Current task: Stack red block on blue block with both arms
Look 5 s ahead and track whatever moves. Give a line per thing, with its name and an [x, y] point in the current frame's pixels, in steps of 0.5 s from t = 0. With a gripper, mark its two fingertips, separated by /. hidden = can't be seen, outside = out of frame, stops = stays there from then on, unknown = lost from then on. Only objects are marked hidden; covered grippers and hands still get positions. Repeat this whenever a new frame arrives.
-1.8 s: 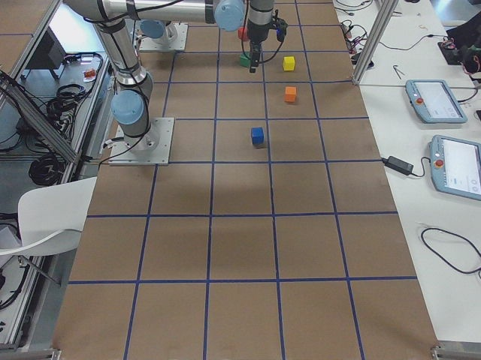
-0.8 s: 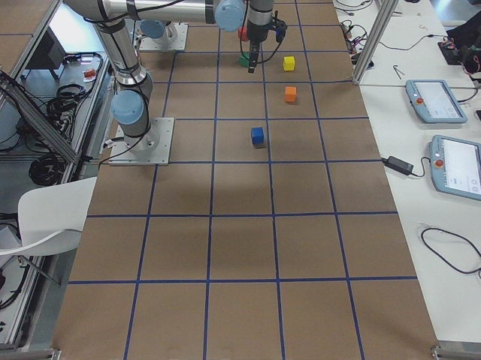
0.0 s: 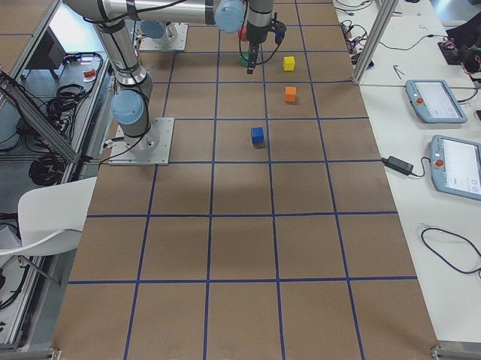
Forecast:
red block: [243, 33] [243, 33] [243, 33] [243, 33] [243, 33] hidden hidden hidden [251, 59] [252, 68] [253, 77]
robot's left gripper: outside outside [248, 3]/[250, 12] [242, 18]/[246, 27] [242, 26]/[246, 34] [245, 30]/[248, 36] [252, 25]/[253, 30] [256, 34]/[256, 39] [255, 59]/[256, 65] [254, 77]/[255, 83] [257, 75]/[259, 82]
robot's right gripper: [251, 59]/[250, 73] [251, 59]/[250, 73] [251, 59]/[250, 74] [251, 59]/[249, 74] [251, 60]/[249, 74] [251, 60]/[249, 74] [251, 60]/[249, 74] [251, 61]/[250, 75] [252, 63]/[250, 78] [254, 71]/[253, 85] [254, 72]/[253, 86]

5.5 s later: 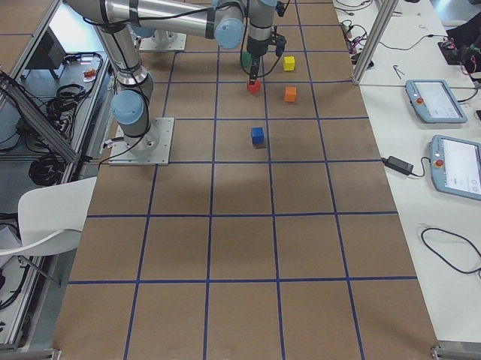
red block: [254, 86] [254, 86] [254, 86] [254, 86] [254, 86] [254, 86] [254, 86] [254, 86] [260, 87] [267, 88] [263, 106]
robot's left gripper: [264, 41]/[267, 50] outside/[261, 3] outside stops
robot's right gripper: [254, 70]/[252, 84] [258, 67]/[258, 81] [262, 70]/[264, 83] [260, 73]/[265, 85] [254, 76]/[261, 88] [251, 77]/[258, 88] [251, 78]/[259, 90] [252, 80]/[258, 90] [255, 80]/[259, 87] [267, 82]/[269, 90] [271, 104]/[271, 114]

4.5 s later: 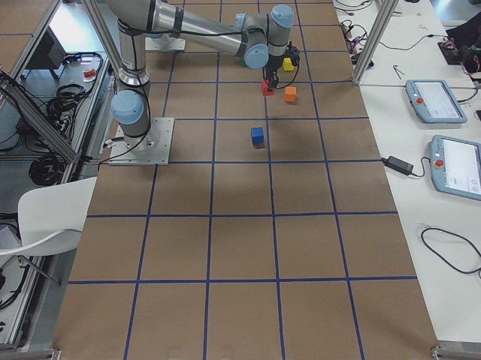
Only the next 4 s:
red block: [268, 88] [263, 108] [259, 123] [256, 128] stops
robot's right gripper: [268, 83]/[270, 91] [271, 106]/[270, 116] [259, 118]/[260, 128] [257, 122]/[258, 132] [256, 122]/[257, 132] [256, 121]/[258, 133] [258, 114]/[261, 130] [260, 86]/[262, 103] [258, 59]/[260, 73]

